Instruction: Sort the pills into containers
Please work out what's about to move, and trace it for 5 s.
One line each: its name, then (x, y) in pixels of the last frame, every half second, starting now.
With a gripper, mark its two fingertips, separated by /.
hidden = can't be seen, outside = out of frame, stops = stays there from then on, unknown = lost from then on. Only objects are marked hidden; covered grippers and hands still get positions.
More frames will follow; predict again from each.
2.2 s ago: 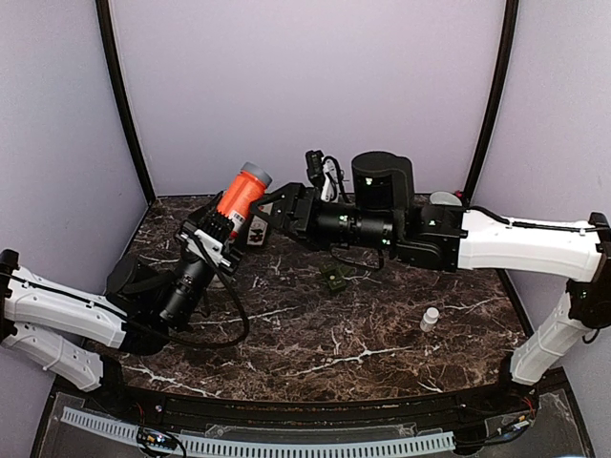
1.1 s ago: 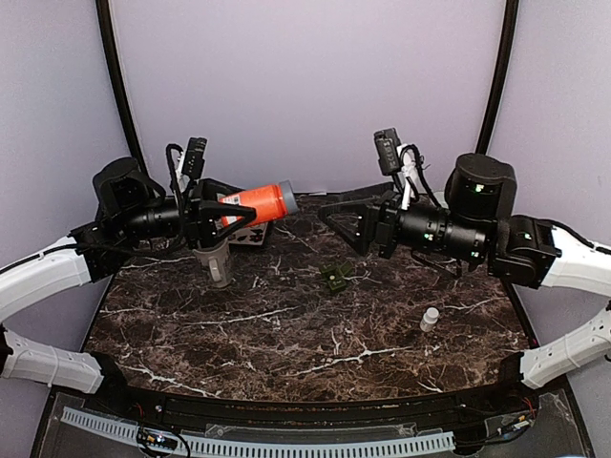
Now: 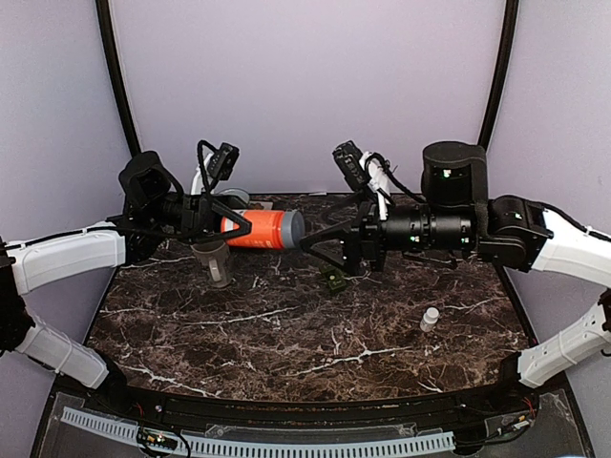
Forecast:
orange pill bottle with grey cap: (262, 229) (264, 229) (264, 231) (264, 231) (264, 229) (261, 214) (257, 199) (258, 199) (260, 198) stops
robot's left gripper: (265, 224)/(249, 228) (267, 225)/(250, 228) (270, 227)/(252, 230) (270, 227)/(252, 230) (272, 224)/(255, 232) (264, 200)/(256, 220) (254, 187)/(260, 210) (250, 194)/(263, 218) (253, 196)/(266, 221) (256, 186)/(268, 212) (256, 189)/(268, 214)
robot's right gripper: (301, 245)/(318, 218) (291, 248)/(307, 220) (287, 245)/(298, 225) (287, 244)/(296, 229) (285, 240)/(296, 230) (283, 205)/(293, 209) (277, 179)/(283, 192) (278, 184)/(283, 199) (281, 184)/(288, 197) (280, 175)/(288, 187) (278, 178)/(289, 191)

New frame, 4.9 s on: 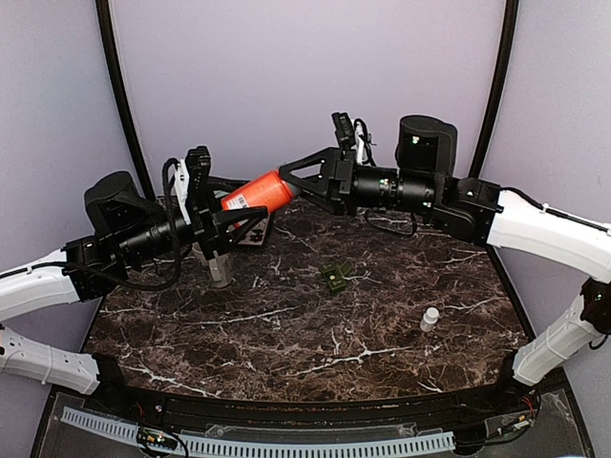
orange pill bottle with grey cap: (262, 194) (265, 206) (264, 207) (262, 210) (262, 212) (262, 229) (275, 256) (327, 250) (412, 248) (421, 258) (422, 261)
robot's left gripper: (256, 188)/(268, 213) (259, 199)/(270, 225) (259, 199)/(269, 225) (257, 202)/(265, 227) (256, 204)/(264, 227) (257, 204)/(264, 229) (260, 196)/(269, 228) (246, 191)/(260, 219) (250, 196)/(264, 224) (254, 207)/(269, 235) (256, 209)/(270, 236)
robot's right gripper: (279, 177)/(288, 189) (279, 193)/(291, 203) (277, 195)/(289, 205) (272, 200)/(285, 210) (271, 200)/(283, 210) (277, 202)/(287, 212) (278, 239)/(290, 244) (340, 223)/(360, 222) (412, 235)/(432, 232) (415, 248)/(433, 244) (416, 250)/(434, 246)

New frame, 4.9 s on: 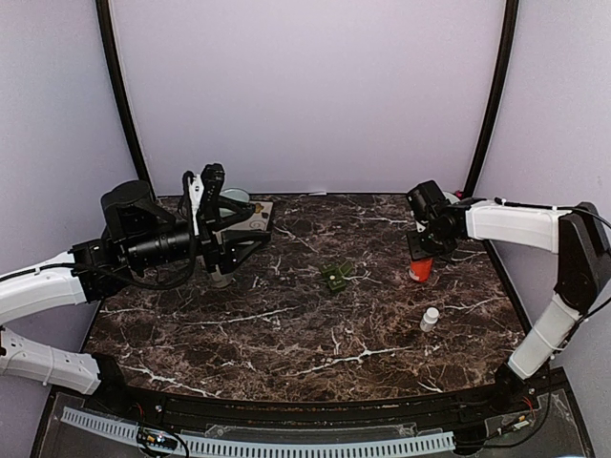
robot's left gripper: (255, 208)/(269, 236) (256, 210)/(270, 237) (257, 210)/(270, 238) (264, 218)/(278, 245) (275, 233)/(290, 254) (277, 226)/(301, 245) (293, 236)/(313, 246) (299, 254)/(315, 258) (300, 263)/(314, 264) (308, 263)/(321, 263) (309, 268)/(322, 269)
robot's right gripper: (415, 250)/(433, 246) (415, 251)/(436, 248) (414, 249)/(440, 245) (412, 235)/(442, 232) (384, 196)/(422, 193) (380, 156)/(404, 156) (354, 199)/(363, 199) (357, 236)/(369, 236) (355, 253)/(367, 255) (357, 261)/(368, 263) (354, 266)/(365, 267)

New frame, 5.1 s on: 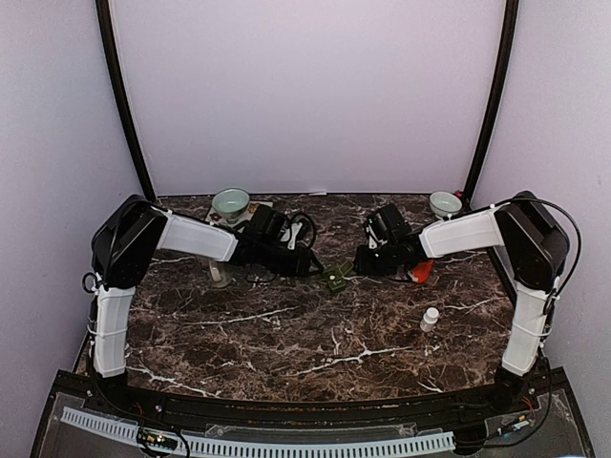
robot's right gripper: (353, 267)/(365, 268) (353, 267)/(364, 268) (350, 263)/(361, 264) (348, 262)/(359, 263) (342, 264)/(353, 264) (337, 266)/(348, 267) (333, 270)/(344, 270) (328, 272)/(340, 274) (324, 274)/(336, 275) stops

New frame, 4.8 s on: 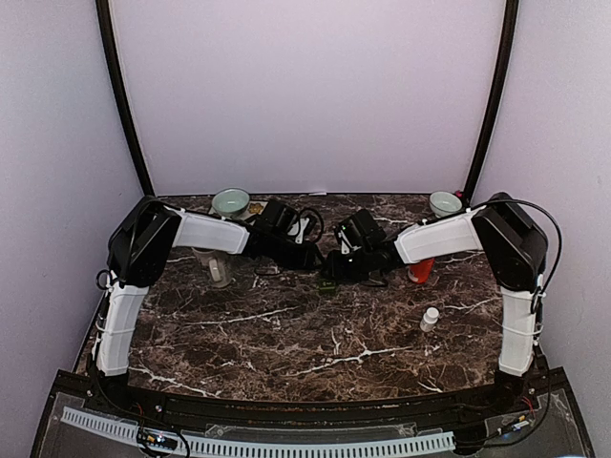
small green pill box: (327, 280) (327, 280) (326, 280) (330, 280) (331, 281) (332, 281) (333, 280) (334, 278) (330, 266) (324, 266) (319, 264)
robot's left gripper: (316, 265)/(325, 265) (316, 265)/(325, 265) (315, 265)/(326, 265) (313, 265)/(326, 264) (309, 252)/(325, 251) (295, 260)/(311, 258) (293, 263)/(311, 261) (292, 270)/(309, 265) (298, 265)/(311, 258) (302, 265)/(313, 257) (304, 264)/(313, 257)
robot's right gripper: (322, 274)/(334, 276) (323, 274)/(334, 275) (320, 276)/(336, 277) (325, 278)/(343, 279) (323, 279)/(342, 279) (324, 286)/(345, 284) (326, 289)/(344, 286) (331, 289)/(346, 285) (329, 275)/(342, 269) (324, 284)/(337, 277) (318, 278)/(331, 271)

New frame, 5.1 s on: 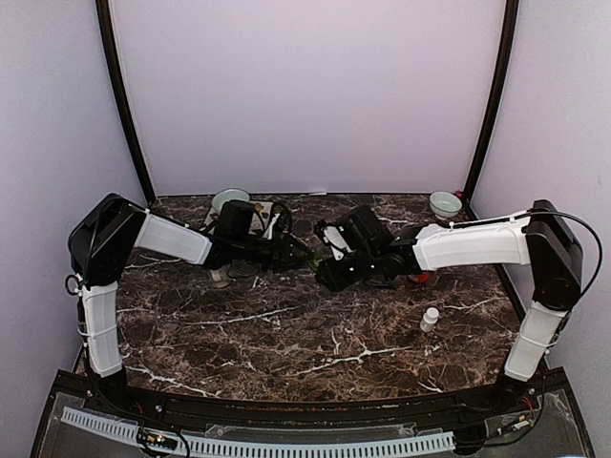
robot's left gripper: (304, 263)/(313, 257) (308, 263)/(315, 258) (311, 259)/(314, 256) (309, 259)/(313, 256) (306, 255)/(311, 252) (309, 252)/(315, 250) (308, 251)/(314, 248) (307, 254)/(313, 251) (307, 253)/(313, 251) (304, 253)/(310, 251) (301, 255)/(307, 253)
robot's right gripper: (317, 278)/(331, 271) (312, 275)/(326, 269) (312, 276)/(326, 269) (312, 273)/(333, 263) (311, 276)/(334, 263) (307, 271)/(328, 258) (314, 274)/(331, 263) (312, 270)/(331, 259) (310, 267)/(326, 257) (312, 265)/(319, 261) (326, 257)/(330, 255)

